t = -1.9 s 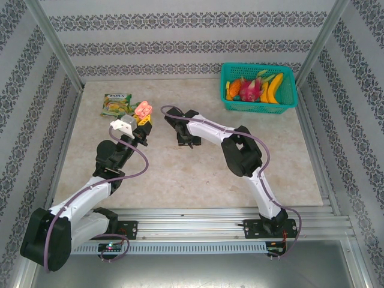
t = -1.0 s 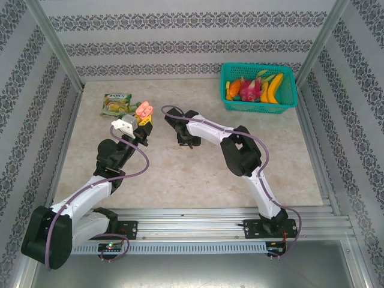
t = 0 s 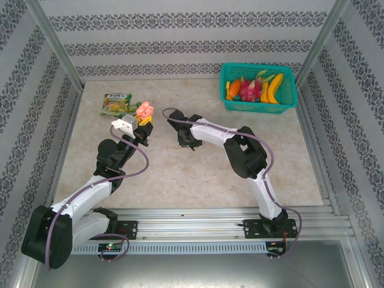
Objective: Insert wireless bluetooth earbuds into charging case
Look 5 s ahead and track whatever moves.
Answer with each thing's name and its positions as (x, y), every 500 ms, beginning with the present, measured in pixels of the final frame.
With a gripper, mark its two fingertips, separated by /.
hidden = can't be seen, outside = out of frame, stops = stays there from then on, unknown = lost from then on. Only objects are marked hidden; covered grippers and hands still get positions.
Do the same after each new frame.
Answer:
pink charging case: (145, 112) (145, 112) (146, 112) (146, 112) (147, 112) (148, 112) (153, 114) (169, 116) (188, 114) (198, 110) (199, 107)
robot's left gripper: (147, 113)/(151, 115) (147, 114)/(151, 116) (148, 114)/(152, 116) (148, 113)/(152, 115) (149, 114)/(152, 116) (149, 114)/(153, 116) (153, 116)/(157, 118) (169, 119)/(172, 122) (192, 116)/(194, 119) (200, 114)/(203, 118) (201, 110)/(203, 114)
robot's right gripper: (190, 143)/(195, 143) (189, 146)/(195, 144) (190, 146)/(196, 144) (190, 146)/(196, 145) (190, 146)/(196, 145) (195, 148)/(200, 147) (201, 131)/(206, 131) (208, 105)/(214, 104) (203, 98)/(209, 96) (207, 99)/(212, 97) (206, 103)/(211, 101)

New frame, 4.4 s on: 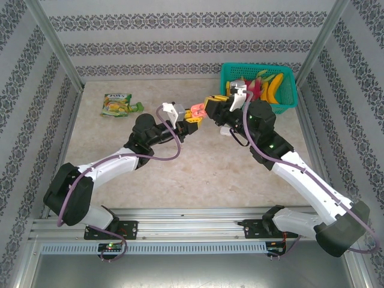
robot's right gripper: (206, 99)/(211, 98) (206, 103)/(211, 101) (206, 102)/(210, 100) (207, 101)/(212, 99) (207, 100)/(211, 99) (205, 103)/(210, 101) (203, 106)/(208, 104) (202, 107)/(211, 103) (202, 108)/(213, 104) (205, 106)/(215, 102) (206, 106)/(216, 103)

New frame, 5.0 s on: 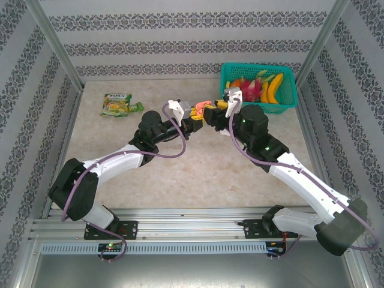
pink charging case: (203, 108) (204, 109) (208, 121) (209, 126) (208, 127) (209, 126) (200, 135) (197, 139) stops
small pink earbud: hidden (208, 111) (212, 123) (213, 127) hidden hidden hidden hidden hidden hidden hidden
robot's left gripper: (205, 112)/(207, 116) (205, 113)/(208, 117) (208, 124)/(210, 128) (209, 129)/(211, 133) (209, 127)/(211, 130) (210, 128)/(212, 129) (199, 140)/(202, 139) (178, 138)/(194, 133) (134, 119)/(156, 120) (121, 140)/(141, 143) (116, 134)/(136, 135)
robot's right gripper: (206, 106)/(216, 103) (213, 96)/(223, 95) (214, 100)/(221, 101) (208, 111)/(213, 112) (215, 121)/(221, 122) (230, 135)/(238, 138) (237, 137)/(246, 141) (239, 135)/(253, 142) (256, 133)/(277, 141) (259, 138)/(280, 142) (250, 134)/(271, 134)

